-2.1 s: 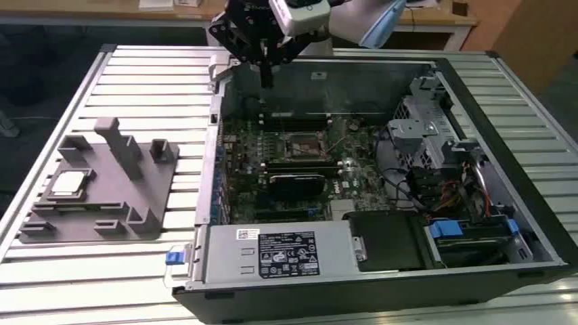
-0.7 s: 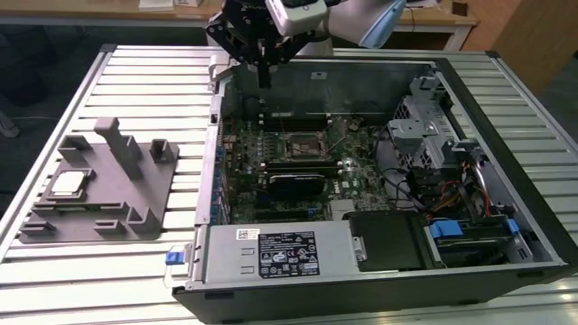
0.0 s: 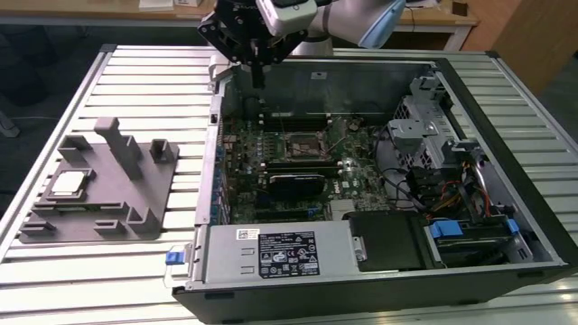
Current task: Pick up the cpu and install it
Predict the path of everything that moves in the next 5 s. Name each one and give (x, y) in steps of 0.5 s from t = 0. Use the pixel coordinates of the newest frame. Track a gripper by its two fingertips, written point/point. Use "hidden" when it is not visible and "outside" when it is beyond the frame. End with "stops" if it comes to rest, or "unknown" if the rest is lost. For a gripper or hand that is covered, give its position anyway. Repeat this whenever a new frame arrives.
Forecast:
gripper: (259, 85)/(258, 85) (254, 85)/(254, 85) (248, 85)/(248, 85) (242, 85)/(242, 85) (236, 85)/(236, 85) (229, 85)/(229, 85) (223, 85)/(222, 85) (216, 85)/(216, 85) (210, 85)/(210, 85) (204, 85)/(203, 85) (198, 85)/(198, 85)

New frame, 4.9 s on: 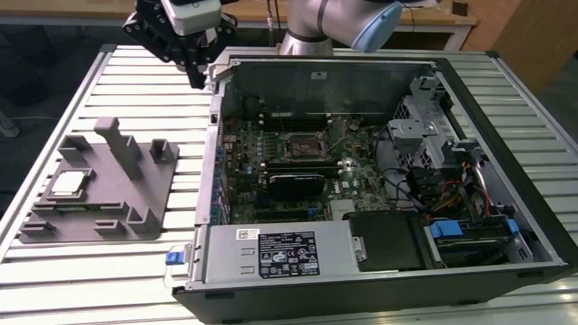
gripper: (199, 85)/(199, 85) (193, 85)/(193, 85) (186, 85)/(185, 85) (177, 85)/(177, 85) (169, 85)/(169, 85) (162, 85)/(162, 85) (154, 84)/(154, 84) (147, 85)/(146, 85) (140, 85)/(139, 85) (133, 85)/(133, 85) (128, 85)/(128, 85)

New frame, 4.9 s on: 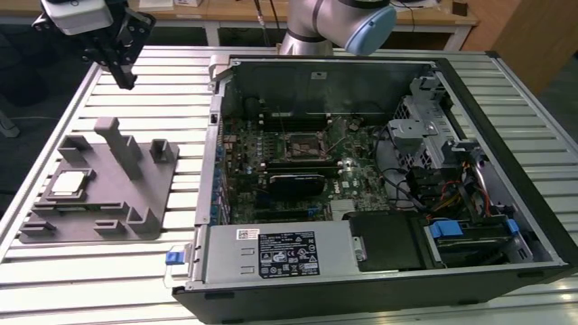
gripper: (129, 85)/(129, 85) (124, 85)/(123, 85) (119, 85)/(119, 85) (111, 85)/(110, 85) (106, 85)/(106, 85) (103, 85)/(102, 85) (99, 85)/(98, 85) (94, 86)/(94, 86) (92, 86)/(91, 86) (87, 87)/(86, 87) (81, 87)/(81, 87)

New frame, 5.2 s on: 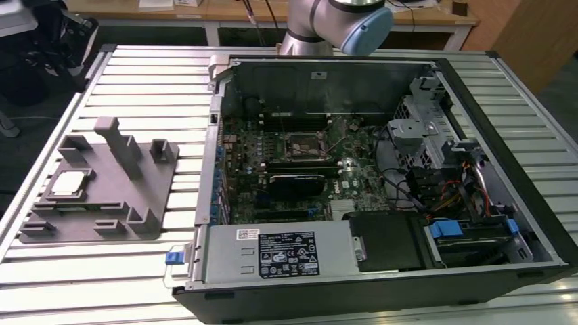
gripper: (80, 87)/(80, 87) (78, 88)/(77, 88) (73, 88)/(73, 88) (70, 90)/(70, 90) (68, 93)/(67, 93) (65, 97)/(65, 97) (63, 101)/(63, 101) (61, 105)/(61, 105) (60, 109)/(59, 109) (60, 113)/(59, 113) (58, 117)/(58, 117)

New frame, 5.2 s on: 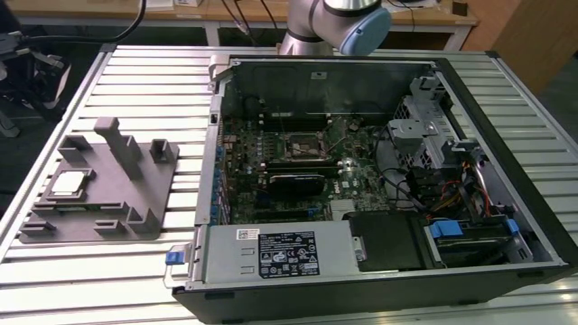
gripper: (58, 118)/(57, 118) (57, 121)/(56, 121) (56, 124)/(56, 124) (57, 127)/(56, 127) (56, 130)/(56, 130) (56, 132)/(56, 132) (57, 133)/(56, 133) (57, 134)/(56, 134) (56, 135)/(55, 135) stops

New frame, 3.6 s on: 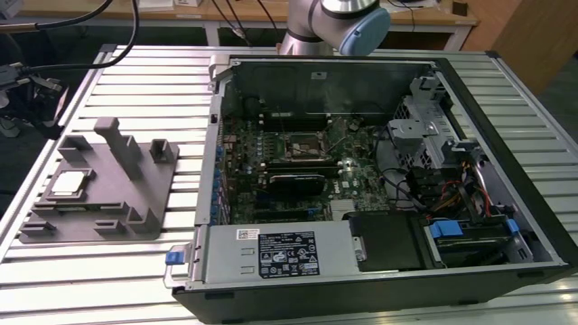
gripper: (57, 134)/(56, 134) (55, 135)/(55, 135) (54, 137)/(54, 137) (55, 140)/(54, 140) (55, 142)/(54, 142) (54, 145)/(54, 145) (53, 147)/(53, 147) (53, 149)/(52, 149) (52, 152)/(52, 152) (52, 154)/(52, 154) (52, 158)/(52, 158)

